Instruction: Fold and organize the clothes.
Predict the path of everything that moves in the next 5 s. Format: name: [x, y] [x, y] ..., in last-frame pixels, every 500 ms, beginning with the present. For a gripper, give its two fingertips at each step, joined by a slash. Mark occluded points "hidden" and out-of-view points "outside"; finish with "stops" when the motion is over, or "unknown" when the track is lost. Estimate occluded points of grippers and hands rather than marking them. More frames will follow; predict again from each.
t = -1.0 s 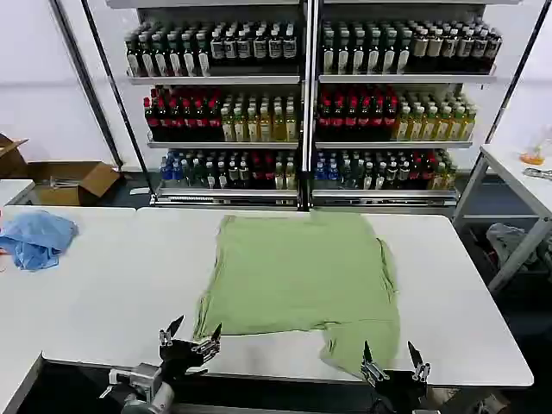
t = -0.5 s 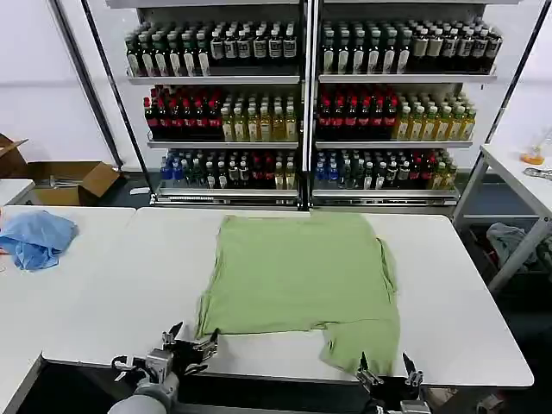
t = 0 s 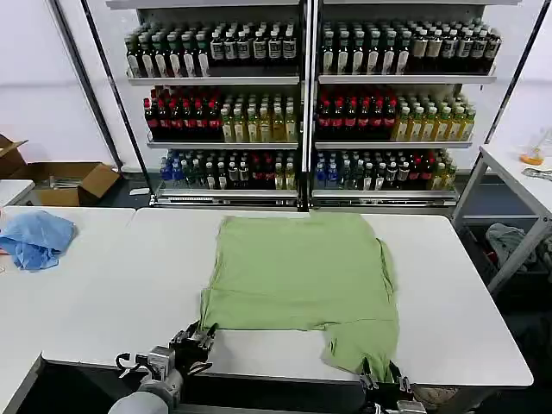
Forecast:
green T-shirt: [307, 280] [306, 278] [305, 276] [304, 272] [303, 267] [303, 265] [303, 264] [303, 264] [302, 263] [302, 264] [303, 270]
robot's left gripper: [209, 328]/[210, 328] [209, 326]/[210, 326] [205, 312]/[206, 312] [207, 298]/[208, 299] [209, 289]/[210, 289] [201, 278]/[228, 286] [196, 280]/[224, 288] [207, 294]/[214, 295] [212, 298]/[213, 298] [212, 296]/[213, 297] [209, 300]/[210, 300]
robot's right gripper: [374, 363]/[374, 363] [378, 358]/[378, 358] [397, 327]/[397, 327] [402, 293]/[402, 293] [392, 271]/[392, 271] [367, 272]/[397, 267] [370, 277]/[400, 272] [381, 296]/[397, 295] [382, 299]/[382, 299] [386, 297]/[386, 297] [394, 306]/[394, 306]

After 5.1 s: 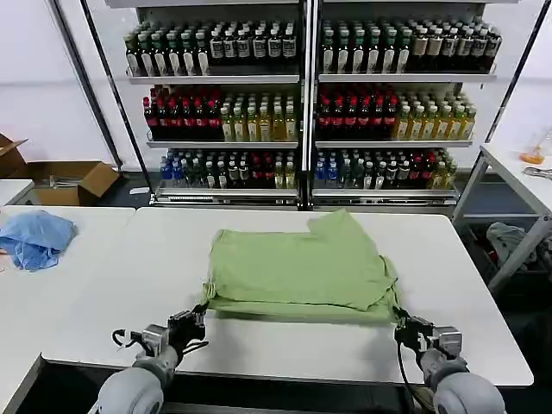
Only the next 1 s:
green T-shirt: [304, 272] [307, 294] [308, 299]
robot's left gripper: [209, 303]/[210, 303] [191, 325]/[220, 334] [181, 308]/[212, 318]
robot's right gripper: [395, 309]/[395, 309] [386, 332]/[419, 327] [389, 306]/[423, 300]

